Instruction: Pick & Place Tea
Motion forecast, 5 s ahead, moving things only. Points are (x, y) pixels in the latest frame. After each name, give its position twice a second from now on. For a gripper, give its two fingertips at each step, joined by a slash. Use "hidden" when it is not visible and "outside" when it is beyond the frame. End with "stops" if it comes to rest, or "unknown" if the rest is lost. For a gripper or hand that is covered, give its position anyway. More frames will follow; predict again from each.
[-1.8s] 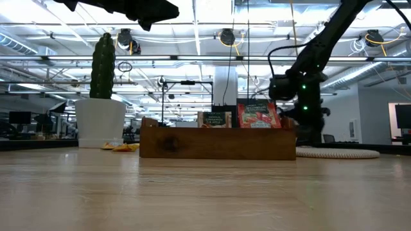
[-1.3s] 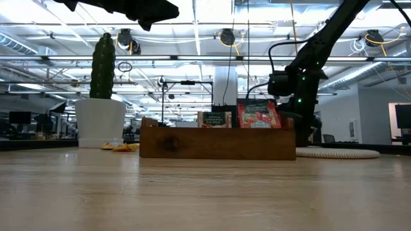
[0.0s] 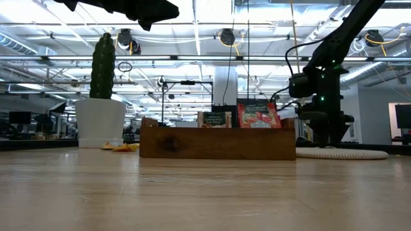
tan tea packet: (319, 147) (315, 137) (312, 127) (303, 110) (286, 82) (268, 54) (257, 38) (256, 38) (251, 40) (244, 43) (237, 45)
robot's left gripper: (180, 12)/(180, 9) (180, 12)/(180, 9) (180, 12)/(180, 9) (180, 12)/(180, 9) (182, 5)/(181, 3) (206, 13)/(206, 10) (222, 22)/(222, 17) (228, 27)/(230, 10) (254, 21)/(254, 3) (253, 28)/(254, 15) (243, 27)/(243, 27)
robot's right gripper: (324, 147)/(335, 147) (325, 150)/(334, 149) (329, 146)/(329, 146) (303, 116)/(303, 116) (263, 69)/(263, 69) (251, 51)/(251, 51) (245, 54)/(244, 55) (242, 54)/(242, 54) (242, 57)/(242, 57) (242, 56)/(242, 56) (243, 63)/(243, 63)

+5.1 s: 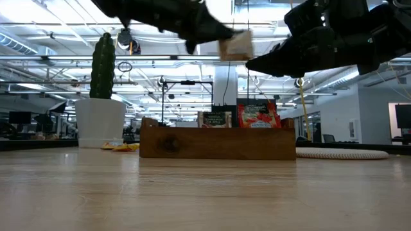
tan tea packet: (236, 46) (228, 67) (221, 89) (214, 110) (215, 123) (216, 128) (215, 130) stops
robot's left gripper: (233, 32)/(234, 32) (219, 69)/(219, 69) (209, 82)/(209, 82) (215, 94)/(215, 94) (218, 113)/(218, 113) (218, 112)/(218, 112) (217, 109)/(219, 109) (212, 63)/(214, 61) (166, 34)/(168, 30) (145, 11)/(147, 5) outside
robot's right gripper: (245, 64)/(244, 65) (253, 47)/(252, 48) (252, 52)/(251, 53) (252, 52)/(251, 52) (252, 54)/(252, 54) (252, 55)/(252, 55) (252, 55)/(252, 55) (252, 65)/(252, 65) (260, 79)/(260, 79) (262, 105)/(263, 104) (244, 125)/(253, 127)

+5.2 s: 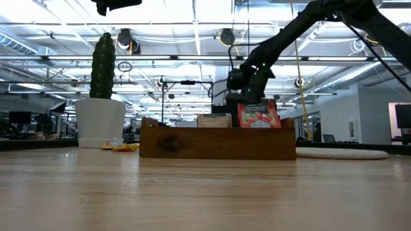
robot's right gripper: (237, 130)/(246, 135) (249, 135)/(257, 140) (255, 137)/(257, 137) (254, 145)/(254, 145) (285, 136)/(285, 136) (250, 142)/(250, 142) (268, 144)/(268, 144) (276, 133)/(278, 132) (265, 149)/(269, 149) (272, 152)/(275, 152) (270, 125)/(270, 125)

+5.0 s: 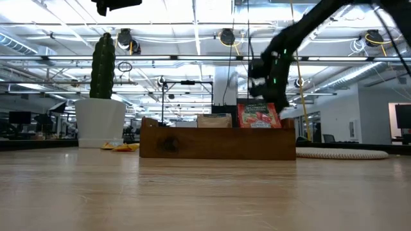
tan tea packet with dark label: hidden (242, 53) (241, 42) (236, 45) (237, 43) (237, 43) (236, 43) (236, 43) (236, 43) (236, 44) (215, 39)
robot's left gripper: (144, 0)/outside (144, 0)/outside outside (196, 12)/(198, 1) (228, 33)/(231, 24) (220, 21)/(223, 19) (220, 24)/(223, 21) (220, 32)/(223, 27) (221, 29)/(224, 23) (225, 37)/(225, 36) (205, 25)/(205, 25)
robot's right gripper: (270, 125)/(270, 125) (234, 66)/(234, 67) (229, 53)/(229, 53) (223, 56)/(223, 57) (222, 53)/(222, 53) (223, 56)/(223, 56) (222, 54)/(223, 54) (222, 54)/(222, 54) (222, 52)/(222, 52) (222, 52)/(222, 52) (223, 59)/(223, 60)

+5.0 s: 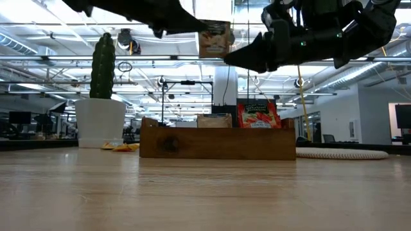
tan tea packet with dark label: (215, 39) (227, 93) (217, 103) (214, 106) (213, 108) (219, 120) (218, 125) (218, 129) (218, 132) stops
robot's left gripper: (205, 25)/(205, 25) (218, 75)/(219, 75) (209, 87)/(209, 87) (202, 91)/(202, 91) (204, 93)/(204, 93) (214, 112)/(214, 112) (210, 115)/(210, 115) (208, 114)/(209, 114) (207, 106)/(212, 106) (205, 84)/(205, 84) (218, 106)/(218, 106)
robot's right gripper: (223, 59)/(223, 60) (238, 48)/(238, 48) (243, 45)/(243, 46) (243, 46)/(243, 46) (243, 45)/(243, 46) (243, 44)/(243, 45) (243, 46)/(243, 47) (243, 47)/(243, 47) (244, 48)/(244, 49) (245, 53)/(245, 54) (249, 56)/(249, 57)

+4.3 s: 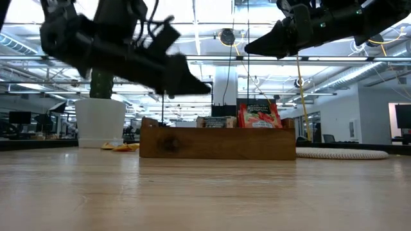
tan tea packet: (214, 133) (215, 133) (216, 133) (216, 133) hidden hidden hidden hidden (201, 130) stops
tan tea packet with dark label: (219, 135) (220, 135) (220, 135) (221, 135) (217, 134) (211, 132) (207, 130) stops
wooden tea box: (218, 141) (219, 141) (220, 141) (220, 141) (217, 141) (210, 140) (205, 140) stops
robot's left gripper: (207, 89)/(212, 89) (217, 79)/(217, 79) (220, 125)/(220, 125) (219, 125)/(219, 125) (213, 138)/(213, 138) (212, 145)/(212, 145) (210, 141)/(210, 141) (210, 139)/(210, 139) (224, 119)/(225, 120) (202, 55)/(202, 54) (181, 45)/(182, 43)
robot's right gripper: (244, 49)/(244, 49) (247, 59)/(247, 60) (253, 53)/(253, 53) (254, 55)/(254, 55) (254, 55)/(254, 55) (254, 55)/(254, 55) (254, 55)/(254, 55) (254, 55)/(254, 55) (254, 55)/(254, 55) (272, 80)/(272, 80) (279, 114)/(281, 116)

